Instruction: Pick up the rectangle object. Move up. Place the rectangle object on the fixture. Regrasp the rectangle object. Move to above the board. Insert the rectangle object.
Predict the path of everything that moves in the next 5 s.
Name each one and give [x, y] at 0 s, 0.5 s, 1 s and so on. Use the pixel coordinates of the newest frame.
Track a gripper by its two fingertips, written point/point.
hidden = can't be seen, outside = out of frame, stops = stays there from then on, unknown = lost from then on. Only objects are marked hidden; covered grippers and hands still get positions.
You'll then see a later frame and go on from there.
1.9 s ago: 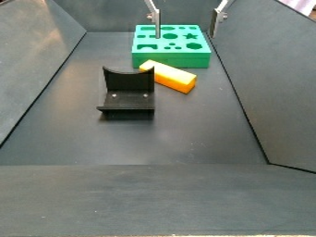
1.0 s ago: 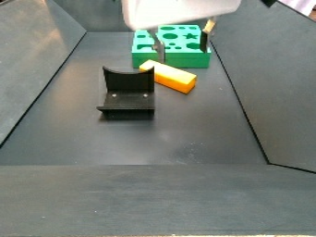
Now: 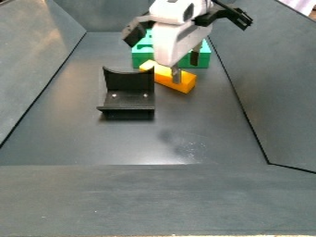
yellow rectangular block: [168, 76] [168, 76] [168, 76] [168, 76] [169, 75] [169, 74] [170, 72] [169, 69] [168, 66] [170, 49] [169, 37]
gripper: [177, 82]/[192, 66] [176, 85]/[191, 70] [177, 89]/[193, 75] [175, 89]/[194, 75] [175, 91]/[193, 77] [179, 86]/[188, 80] [177, 84]/[186, 79] [177, 82]/[186, 77] [176, 75]/[186, 70] [178, 61]/[187, 56] [180, 40]/[190, 35]

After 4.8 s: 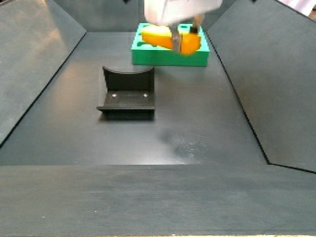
yellow rectangular block: [170, 40] [167, 34] [164, 29] [152, 27] [138, 26] [127, 23] [126, 19] [127, 30] [128, 56] [128, 72] [128, 73]
gripper: [179, 48]/[189, 44] [182, 23]/[192, 19] [168, 35]/[182, 33] [146, 45]/[162, 44] [126, 47]/[143, 48] [116, 34]/[135, 35] [115, 31]/[136, 30] [118, 50]/[137, 49] [121, 79]/[138, 78] [120, 95]/[135, 95] [108, 91]/[144, 91]

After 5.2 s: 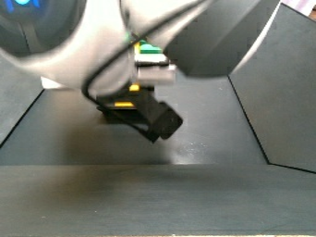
gripper: [106, 84]/[143, 84] [101, 59]/[141, 58] [97, 24]/[139, 22] outside outside outside outside outside outside [107, 19]/[147, 15] [110, 48]/[146, 45]

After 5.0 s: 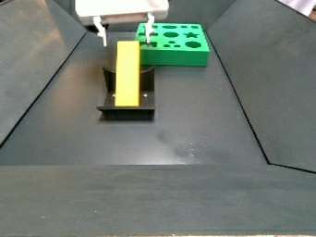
yellow rectangular block: [128, 74] [129, 71] [131, 47] [134, 22] [138, 1] hidden hidden hidden hidden [160, 0] [154, 0]
gripper: [110, 48]/[146, 45] [121, 55]/[137, 54] [123, 30]/[140, 29] outside outside outside outside outside outside outside outside

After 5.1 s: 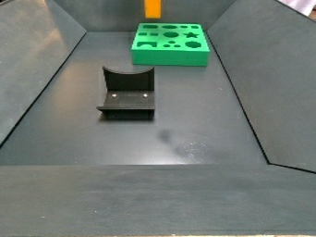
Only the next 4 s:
yellow rectangular block: [153, 0] [150, 2] [150, 3] [151, 4] [151, 8] [150, 9] [148, 9] [147, 12] [145, 16]
gripper: outside outside outside outside outside outside outside [141, 2]/[152, 2] [139, 9]/[150, 9]

